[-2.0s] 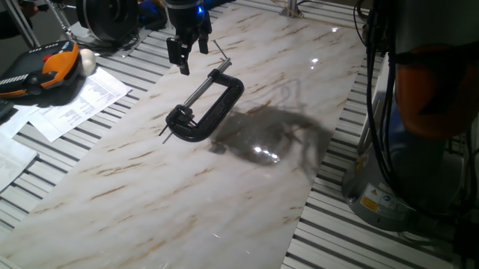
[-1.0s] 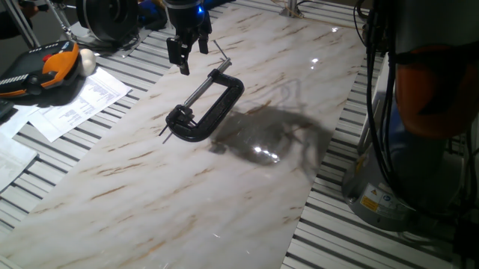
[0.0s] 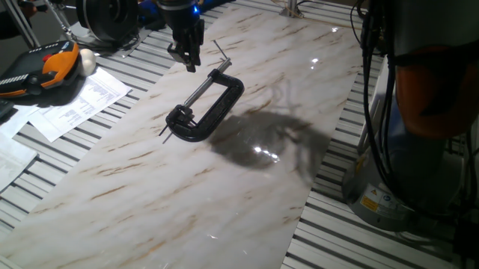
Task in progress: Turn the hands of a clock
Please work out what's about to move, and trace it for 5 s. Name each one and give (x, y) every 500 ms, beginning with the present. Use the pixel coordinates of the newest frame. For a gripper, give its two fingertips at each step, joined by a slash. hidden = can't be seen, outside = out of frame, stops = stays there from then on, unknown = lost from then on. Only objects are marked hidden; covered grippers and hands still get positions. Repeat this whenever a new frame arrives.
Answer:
gripper: (192, 71)/(196, 65) (194, 75)/(194, 75) (192, 86)/(192, 86) (189, 89)/(189, 89) (183, 94)/(183, 94) (176, 101)/(176, 101) (176, 102)/(176, 102) (175, 104)/(175, 104) (176, 104)/(176, 104) (176, 103)/(176, 103) (173, 106)/(173, 106)

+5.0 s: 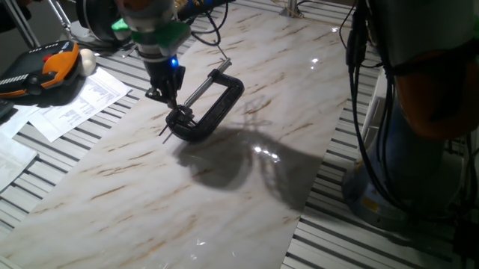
gripper: (173, 105)/(173, 105) (168, 116)/(168, 116) (167, 121)/(167, 121) (164, 123)/(164, 123) (163, 127)/(163, 127) (163, 130)/(163, 130) (163, 130)/(163, 130) (163, 130)/(163, 130) (164, 131)/(164, 131) (164, 132)/(164, 132) (169, 133)/(169, 133)

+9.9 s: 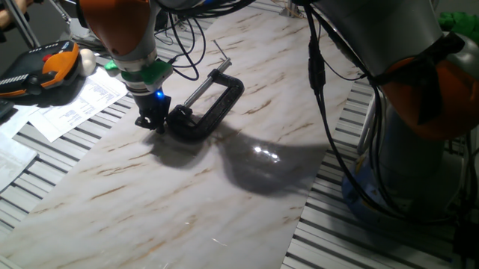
gripper: (160, 131)/(160, 131) (159, 132)/(159, 132) (159, 132)/(159, 132) (159, 132)/(159, 132) (159, 131)/(159, 131) (158, 132)/(158, 132) (157, 132)/(157, 132) (157, 132)/(157, 132) (156, 129)/(156, 129) (154, 126)/(154, 126) (154, 122)/(154, 122)

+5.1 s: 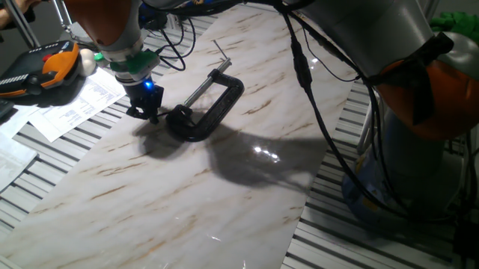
gripper: (154, 122)/(154, 122) (154, 121)/(154, 121) (154, 119)/(154, 119) (154, 117)/(154, 117) (155, 114)/(155, 114) (155, 113)/(155, 113) (156, 111)/(156, 111) (158, 109)/(158, 109) stops

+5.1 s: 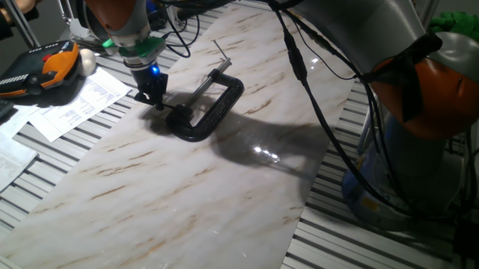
gripper: (159, 108)/(159, 108) (154, 109)/(154, 109) (148, 107)/(148, 107) (150, 105)/(150, 105) (152, 104)/(152, 104) (152, 105)/(152, 105) (154, 103)/(154, 103) (162, 102)/(162, 102) (164, 98)/(164, 98) (166, 94)/(166, 94) (167, 93)/(167, 93)

